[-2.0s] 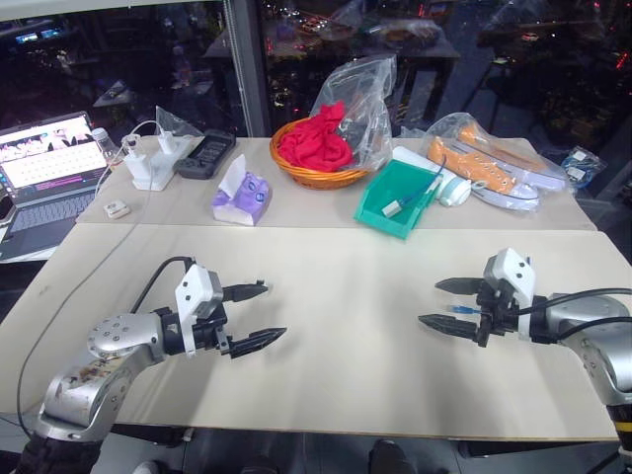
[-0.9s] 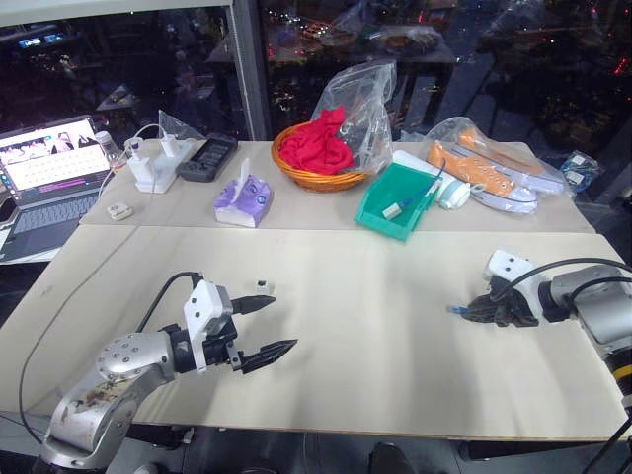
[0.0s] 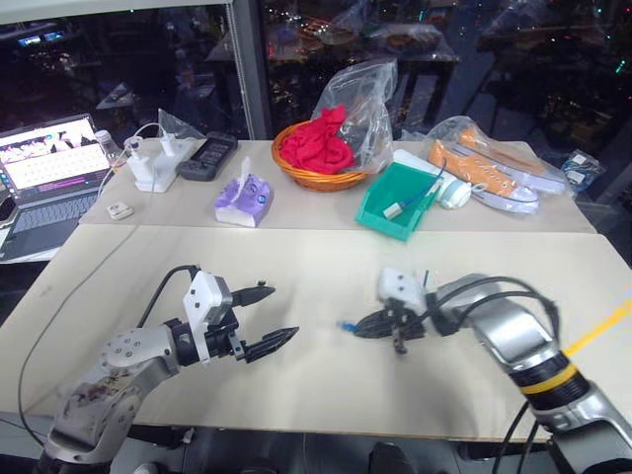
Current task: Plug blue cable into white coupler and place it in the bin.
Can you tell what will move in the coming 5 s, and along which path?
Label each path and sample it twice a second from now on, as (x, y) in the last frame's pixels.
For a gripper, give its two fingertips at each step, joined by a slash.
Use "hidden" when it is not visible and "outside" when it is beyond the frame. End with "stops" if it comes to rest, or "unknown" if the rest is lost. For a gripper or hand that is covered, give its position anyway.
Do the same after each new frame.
blue ethernet cable: (397, 325) (382, 327) (382, 327) (384, 327) (386, 328) (395, 328) (403, 286) (413, 269) (419, 272) stops
white coupler: (262, 286) (262, 286) (262, 286) (265, 286) (267, 286) stops
left gripper: (275, 289)/(299, 328) (284, 300)/(308, 339) (311, 312)/(329, 348) (321, 321)/(333, 347) (332, 330)/(337, 345) (347, 338)/(348, 345) (355, 304)/(356, 312) (363, 289)/(366, 298) (368, 290)/(371, 299) stops
right gripper: (357, 325)/(353, 333) (344, 323)/(339, 350) (374, 298)/(365, 322) (384, 296)/(372, 318) (393, 294)/(378, 314) (400, 301)/(382, 318) (389, 316)/(378, 319) (380, 307)/(370, 307) (378, 288)/(370, 289) (381, 282)/(374, 277) (382, 285)/(377, 282)

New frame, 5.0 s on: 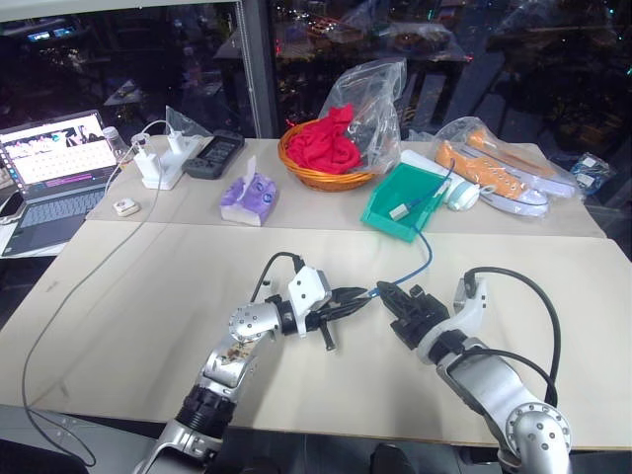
blue ethernet cable: (420, 268) (419, 265) (430, 253) (428, 246) (412, 243) (410, 241) (411, 239) (414, 236) (419, 244) (406, 256) (397, 262)
white coupler: (270, 287) (270, 287) hidden hidden (270, 287) (270, 287) (281, 286) (314, 284) (356, 313) (370, 324) (370, 327)
left gripper: (367, 289)/(371, 298) (366, 288)/(370, 297) (321, 266)/(336, 282) (277, 272)/(299, 283) (259, 293)/(282, 297) (260, 289)/(279, 290) (275, 285)/(289, 288) (310, 282)/(324, 288) (354, 309)/(365, 321) (367, 319)/(376, 333) (367, 322)/(376, 336)
right gripper: (382, 285)/(377, 282) (381, 284)/(375, 280) (389, 281)/(384, 276) (386, 278)/(382, 272) (375, 276)/(371, 269) (373, 274)/(369, 267) (374, 273)/(370, 266) (376, 270)/(372, 263) (383, 288)/(380, 281) (377, 304)/(374, 297) (371, 312)/(368, 305)

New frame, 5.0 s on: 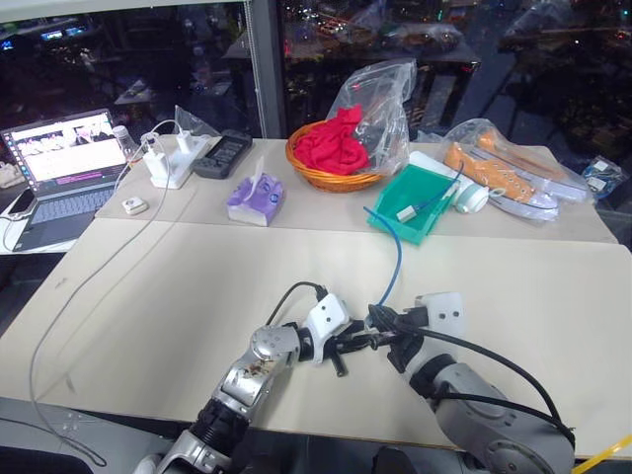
blue ethernet cable: (397, 262) (404, 265) (397, 263) (380, 261) (358, 267) (355, 271) (353, 272) (358, 271) (398, 200) (404, 168) (401, 156)
white coupler: (370, 327) (371, 327) (371, 328) (366, 329) (358, 330) (356, 334) (354, 333) (360, 328) (370, 259) (378, 219) (380, 208)
left gripper: (367, 322)/(376, 336) (367, 322)/(377, 337) (367, 323)/(377, 338) (362, 323)/(374, 337) (355, 323)/(366, 338) (353, 327)/(364, 342) (352, 327)/(362, 341) (353, 310)/(368, 335) (312, 289)/(335, 308) (306, 277)/(332, 293) (304, 272)/(331, 287)
right gripper: (371, 312)/(368, 305) (377, 314)/(374, 307) (375, 314)/(372, 307) (369, 315)/(365, 308) (359, 317)/(355, 311) (357, 322)/(353, 316) (355, 322)/(352, 316) (359, 317)/(355, 311) (378, 246)/(374, 239) (385, 199)/(380, 193) (393, 178)/(380, 170)

